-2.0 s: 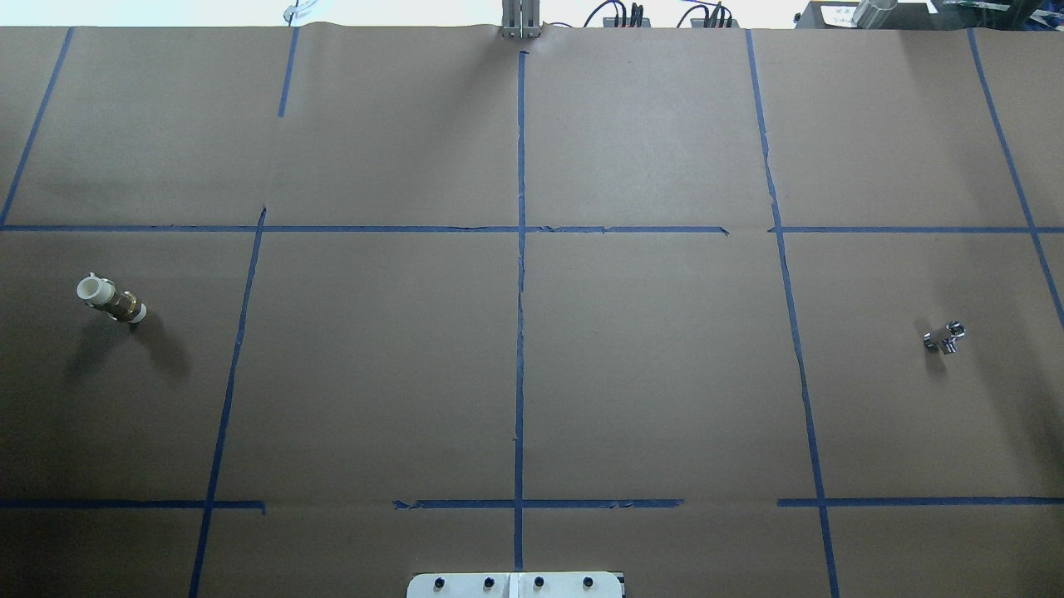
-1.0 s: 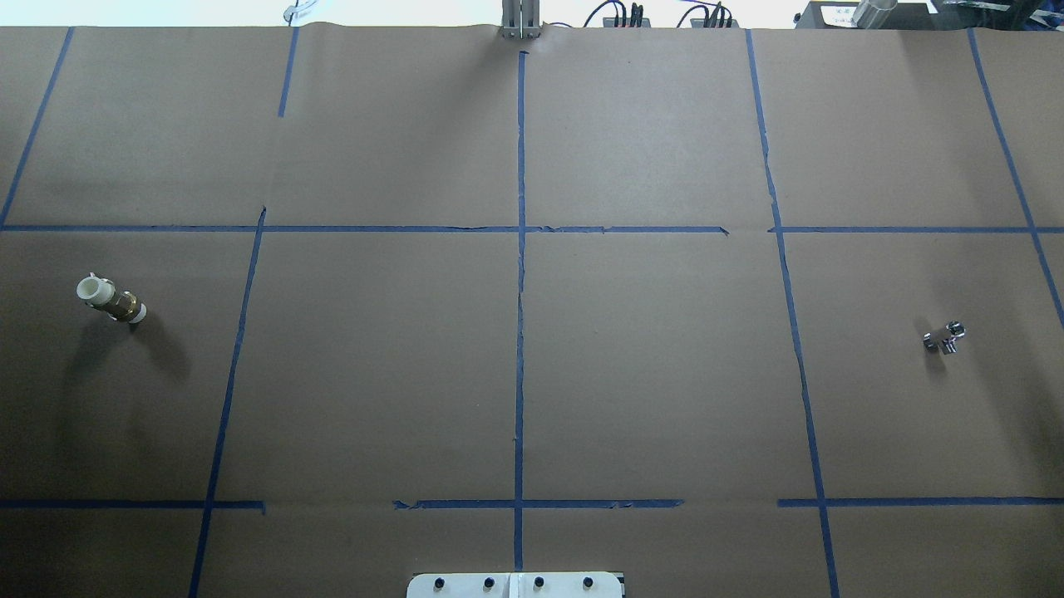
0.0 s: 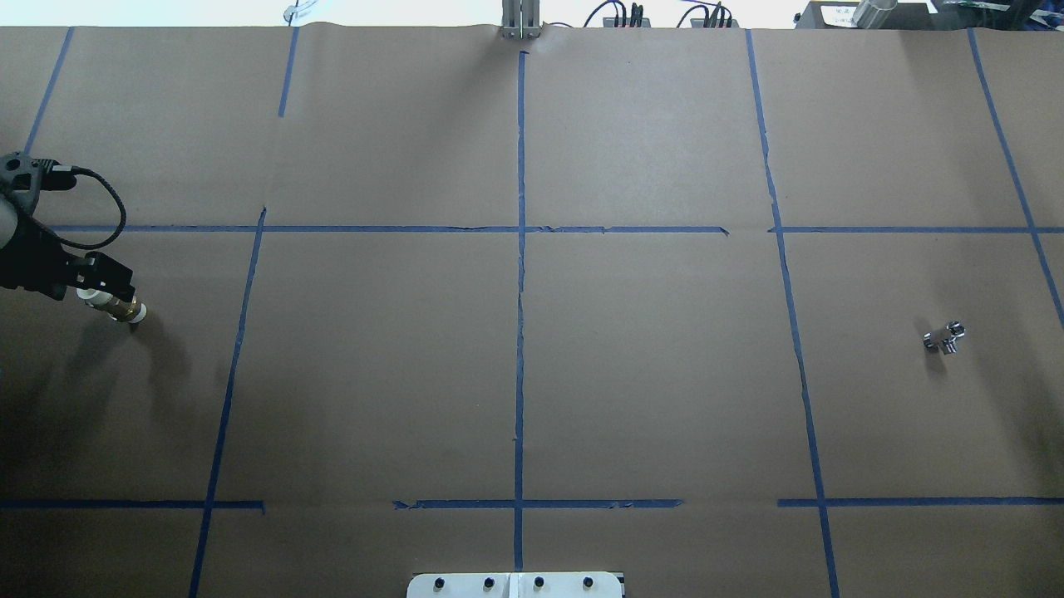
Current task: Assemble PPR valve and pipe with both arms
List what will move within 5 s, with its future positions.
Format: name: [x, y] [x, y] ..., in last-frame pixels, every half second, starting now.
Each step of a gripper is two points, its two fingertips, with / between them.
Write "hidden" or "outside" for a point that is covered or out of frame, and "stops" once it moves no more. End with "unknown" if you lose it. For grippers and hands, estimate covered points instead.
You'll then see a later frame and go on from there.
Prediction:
white and brass PPR pipe fitting: [111, 299] [111, 299] [111, 299] [111, 299] [116, 290] [132, 258] [254, 273] [387, 292] [495, 309] [507, 319] [517, 327]
robot's left gripper: [67, 295]/[130, 296] [72, 295]/[127, 297] [73, 293]/[124, 295] [74, 294]/[120, 296] [79, 292]/[109, 292] [102, 255]/[127, 255] [252, 238]/[277, 238] [412, 288]/[437, 286] [488, 305]/[513, 304] [501, 309]/[525, 308] [504, 324]/[529, 323]

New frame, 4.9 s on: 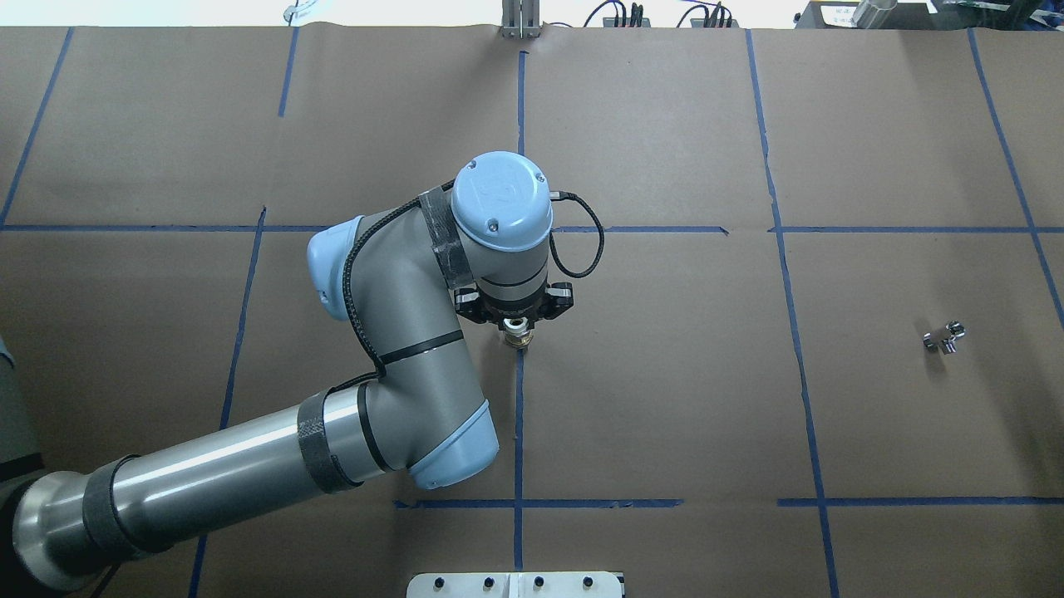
small chrome valve: [944, 337] [944, 337] [944, 337] [944, 337] [944, 337] [944, 337] [944, 337] [944, 337] [915, 318] [821, 295] [653, 278]
robot's left gripper: [504, 323]/[529, 322] [504, 327]/[531, 326] [488, 325]/[548, 322] [487, 316]/[552, 312] [445, 302]/[514, 297] [429, 302]/[499, 296] [420, 305]/[490, 299] [420, 305]/[490, 300] [418, 307]/[488, 301] [398, 313]/[467, 308] [343, 322]/[410, 323]
robot's right gripper: outside outside outside outside [975, 293]/[1027, 284] [936, 324]/[989, 315] [918, 341]/[970, 329] [918, 345]/[958, 336] [907, 327]/[921, 323] [814, 292]/[829, 290] [635, 274]/[653, 278]

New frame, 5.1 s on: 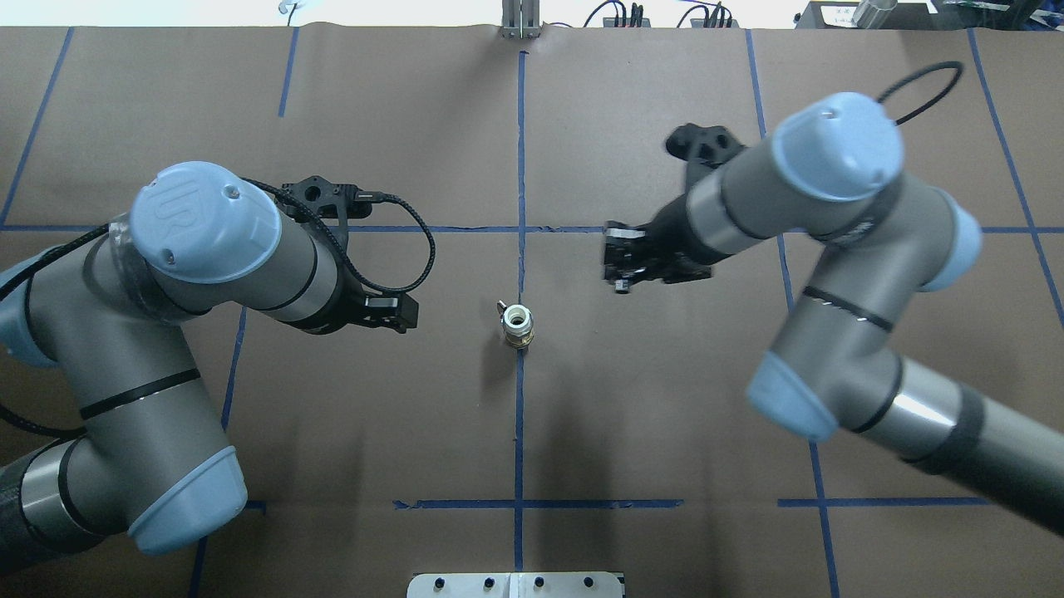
small chrome valve: [622, 276] [514, 304] [512, 306] stops
robot's left gripper: [334, 322]/[401, 324] [294, 330]/[359, 335] [289, 333]/[355, 338] [291, 335]/[356, 340] [292, 335]/[357, 340] [292, 334]/[357, 339] [292, 334]/[357, 339] [292, 334]/[357, 338] [291, 333]/[357, 337] [271, 331]/[337, 336] [220, 300]/[290, 312]
robot's right gripper: [605, 277]/[623, 282] [503, 299]/[522, 306] [499, 301]/[517, 309] [503, 307]/[521, 315] [504, 312]/[523, 319] [505, 314]/[524, 321] [507, 314]/[525, 321] [495, 309]/[538, 326] [485, 303]/[544, 326] [562, 297]/[631, 325] [743, 287]/[814, 299]

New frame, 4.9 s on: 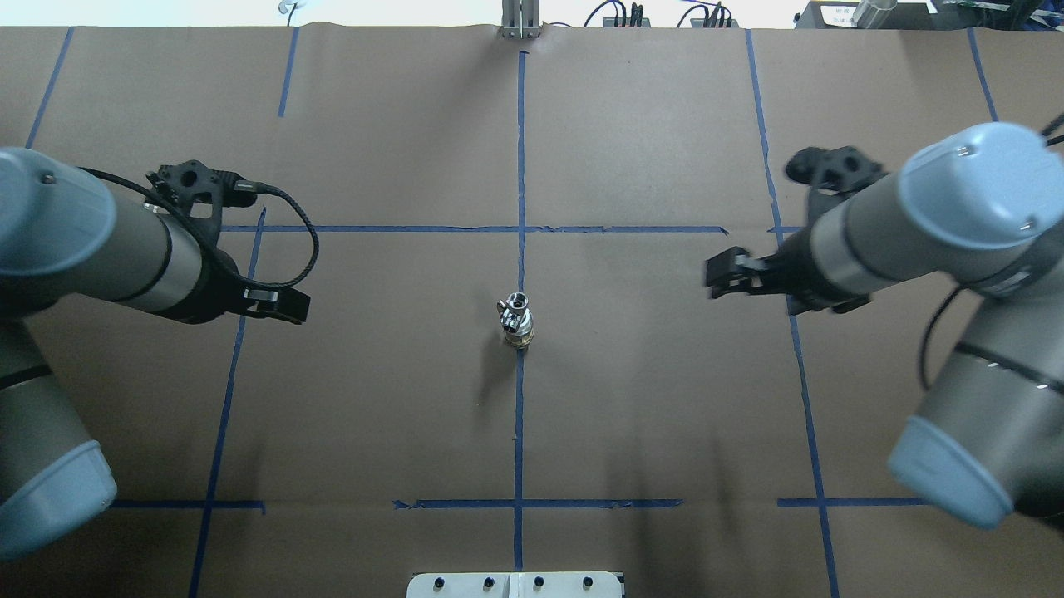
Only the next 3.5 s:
robot's left gripper: [229, 305]/[298, 314] [122, 270]/[190, 292] outside outside outside outside outside outside
robot's right gripper: [712, 292]/[783, 307] [889, 271]/[961, 272] [1055, 256]/outside outside outside outside stops

